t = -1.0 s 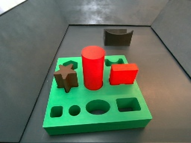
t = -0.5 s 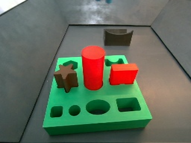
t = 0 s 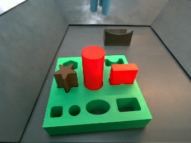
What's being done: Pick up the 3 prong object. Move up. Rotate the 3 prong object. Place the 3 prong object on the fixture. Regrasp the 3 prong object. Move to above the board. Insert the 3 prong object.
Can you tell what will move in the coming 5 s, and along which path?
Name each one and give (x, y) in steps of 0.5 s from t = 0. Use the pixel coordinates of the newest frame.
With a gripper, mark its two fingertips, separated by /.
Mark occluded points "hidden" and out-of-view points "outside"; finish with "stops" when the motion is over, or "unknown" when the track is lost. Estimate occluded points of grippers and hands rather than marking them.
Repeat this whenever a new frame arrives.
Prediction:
blue three-prong object: (101, 2) (98, 4) (98, 4) (98, 5) (96, 8) (94, 15) (88, 26) (89, 31) (90, 36) (89, 38) (87, 40)
gripper: outside outside outside outside outside (103, 2)/outside (96, 16)/(84, 13) (96, 21)/(85, 19) (96, 28)/(85, 25) (96, 29)/(85, 27) (93, 33)/(83, 31)

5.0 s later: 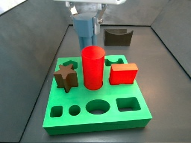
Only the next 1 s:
blue three-prong object: (87, 40) (88, 46) (90, 51)
gripper: (93, 33)/(83, 31) (93, 37)/(82, 35) (97, 47)/(86, 44)

